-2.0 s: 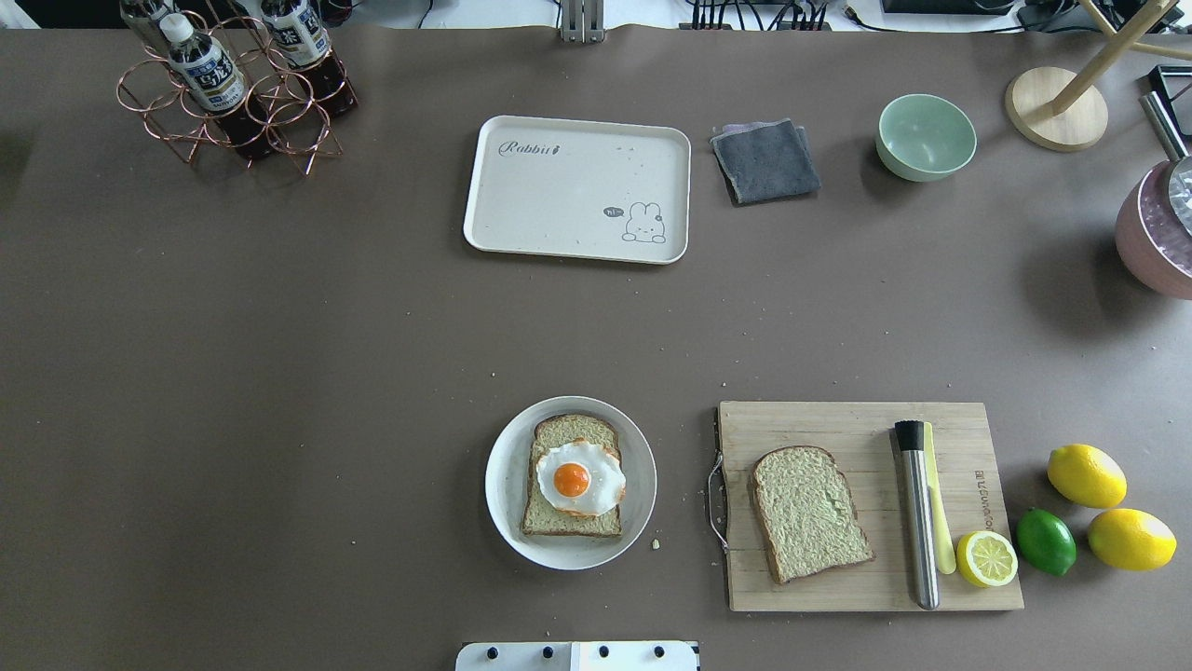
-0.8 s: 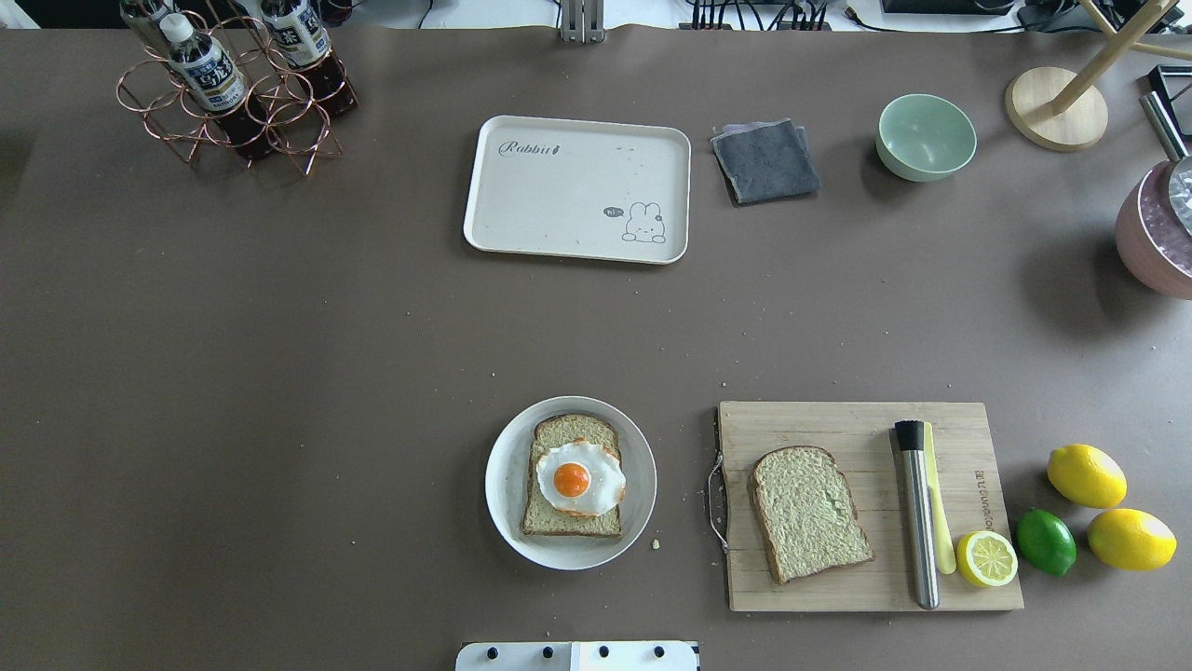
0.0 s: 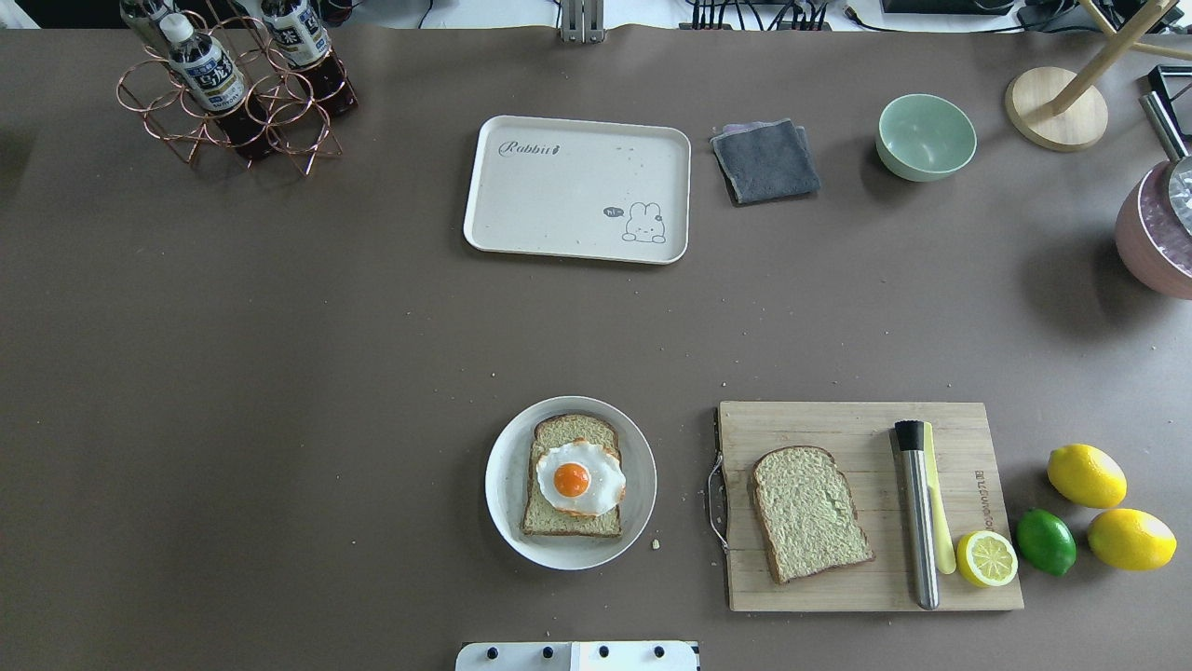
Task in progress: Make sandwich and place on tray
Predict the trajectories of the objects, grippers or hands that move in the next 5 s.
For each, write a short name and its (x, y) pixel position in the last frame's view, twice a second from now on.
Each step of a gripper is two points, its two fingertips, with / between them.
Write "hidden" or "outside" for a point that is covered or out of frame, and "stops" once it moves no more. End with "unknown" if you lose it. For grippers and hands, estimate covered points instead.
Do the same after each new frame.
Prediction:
robot's left gripper: outside outside outside outside outside outside outside outside outside outside/(49, 211) (105, 228)/(168, 221)
robot's right gripper: outside outside outside outside outside outside outside outside outside outside (1163, 195)/outside

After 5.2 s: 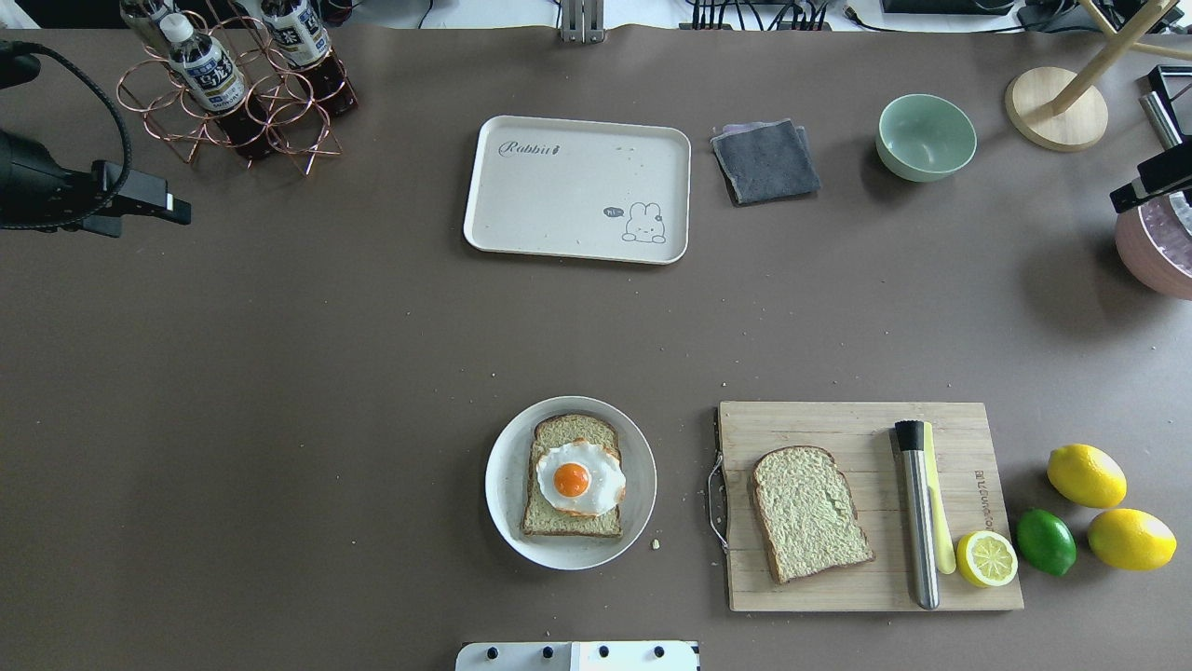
slice of bread with rounded top: (810, 513) (810, 513) (810, 513) (810, 513) (810, 513) (810, 513) (814, 512) (814, 509) (808, 489) (758, 450) (672, 429)
robot's left gripper: (135, 231)/(198, 220) (201, 245)/(265, 231) (216, 246)/(280, 232) (223, 246)/(288, 232) (225, 247)/(289, 233) (232, 246)/(296, 233) stops
robot's right gripper: (1120, 204)/(1190, 198) (968, 245)/(1038, 244) (877, 328)/(945, 328) (826, 420)/(894, 417) (800, 469)/(867, 462) (805, 476)/(863, 469) (808, 481)/(852, 475) (825, 476)/(838, 474) (825, 458)/(834, 457) (812, 416)/(816, 416) (698, 388)/(702, 388)

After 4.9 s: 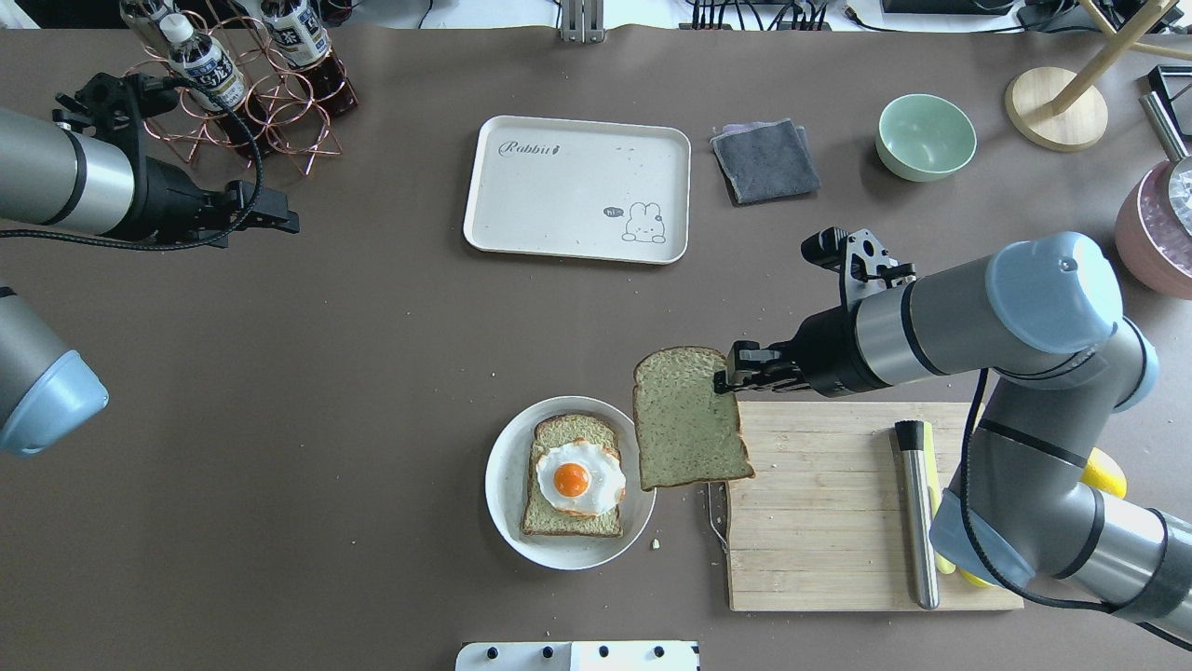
slice of bread with rounded top: (691, 419) (624, 455) (594, 483) (583, 488) stops
robot's left gripper: (238, 241)/(302, 228) (236, 240)/(299, 227) (235, 242)/(298, 229) (235, 242)/(299, 229) (238, 242)/(301, 230) (241, 241)/(305, 229) (254, 243)/(317, 231) (311, 273)/(373, 257) (396, 369)/(458, 351) (449, 469)/(506, 458) (476, 493)/(510, 487)
robot's right gripper: (723, 386)/(727, 387) (654, 419)/(659, 419) (622, 451)/(626, 451) (614, 458)/(618, 459) (613, 458)/(618, 458) (592, 450)/(636, 454) (602, 408)/(666, 419) (686, 345)/(747, 365) (800, 298)/(860, 323) (845, 294)/(905, 318) (851, 294)/(911, 319)

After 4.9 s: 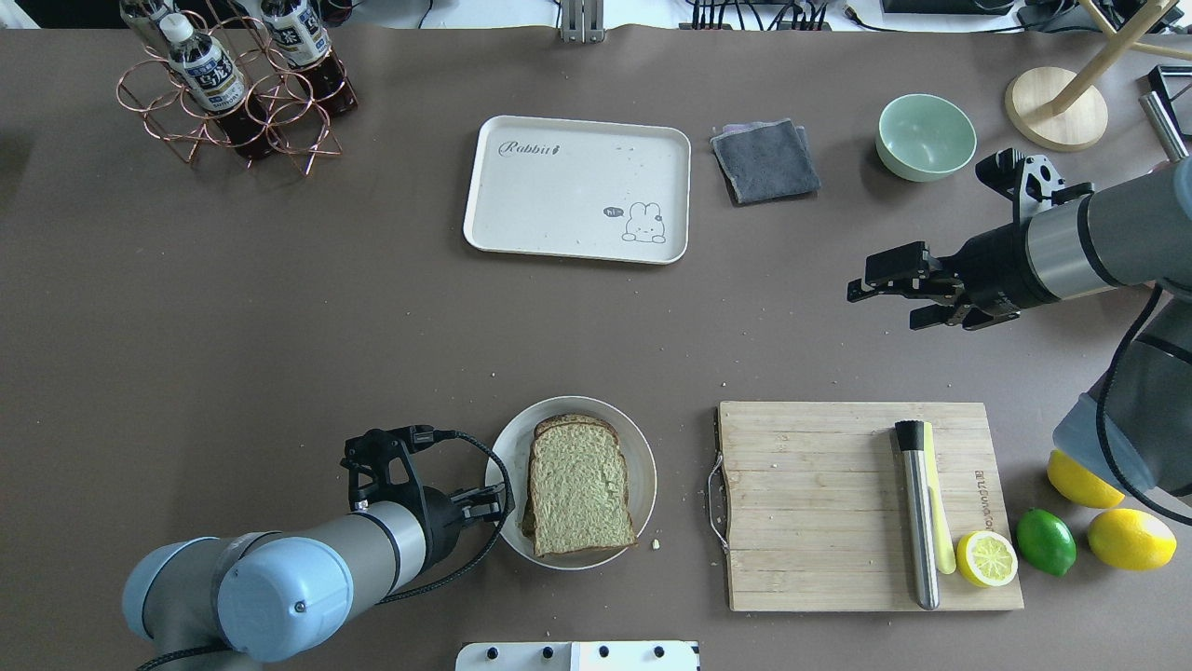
slice of bread with rounded top: (581, 488) (586, 479) (590, 470) (595, 439) (602, 306) (596, 203) (581, 162) (586, 163) (583, 170) stops
round white plate: (570, 483) (574, 473) (578, 463) (582, 433) (587, 306) (580, 205) (565, 162) (571, 165) (567, 172) stops
squarish slice of bread: (574, 477) (577, 467) (580, 457) (584, 427) (590, 303) (584, 206) (570, 166) (575, 167) (572, 174) stops
robot's left gripper: (468, 492)/(510, 485) (487, 492)/(512, 488) (503, 487)/(505, 486) (505, 447)/(507, 447) (520, 339)/(522, 338) (521, 241)/(522, 240) (510, 205)/(511, 203) (518, 205)/(519, 204) (515, 211)/(517, 210) (511, 218)/(524, 205) (488, 221)/(530, 183)

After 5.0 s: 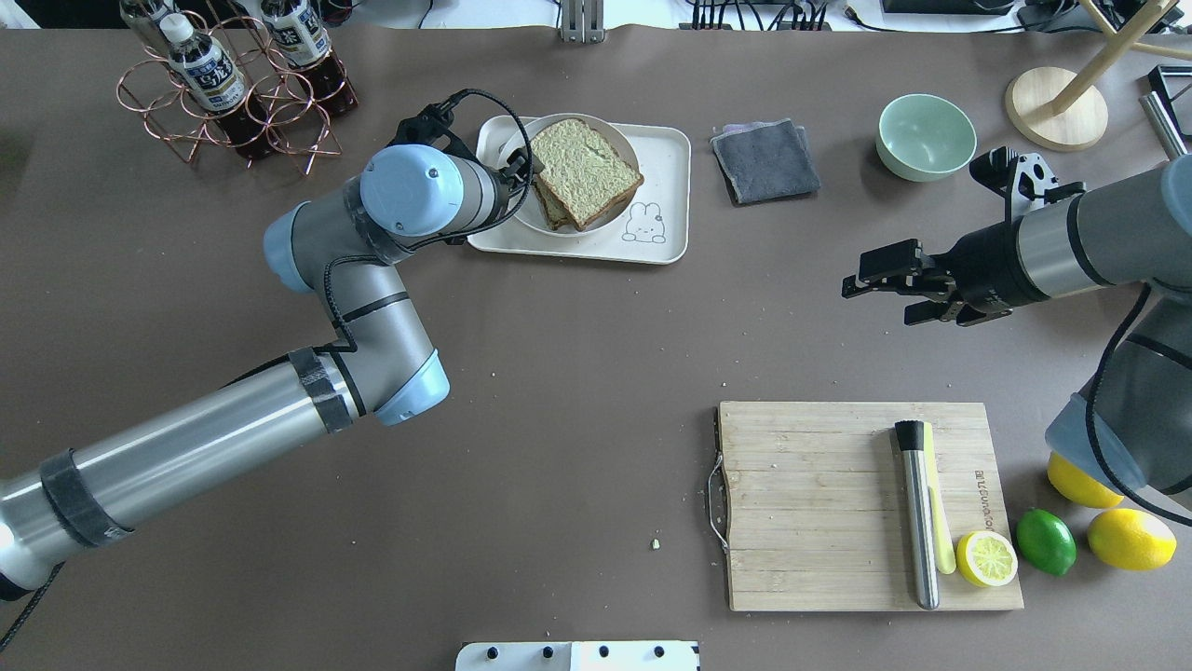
robot's left gripper: (487, 221)/(529, 183) (426, 239)/(477, 201) (320, 259)/(383, 228) (127, 226)/(206, 218) outside outside outside outside stops
robot's right gripper: (846, 291)/(906, 315) (859, 280)/(918, 306) (922, 258)/(986, 279) (1077, 257)/(1155, 257) outside outside outside outside outside stops

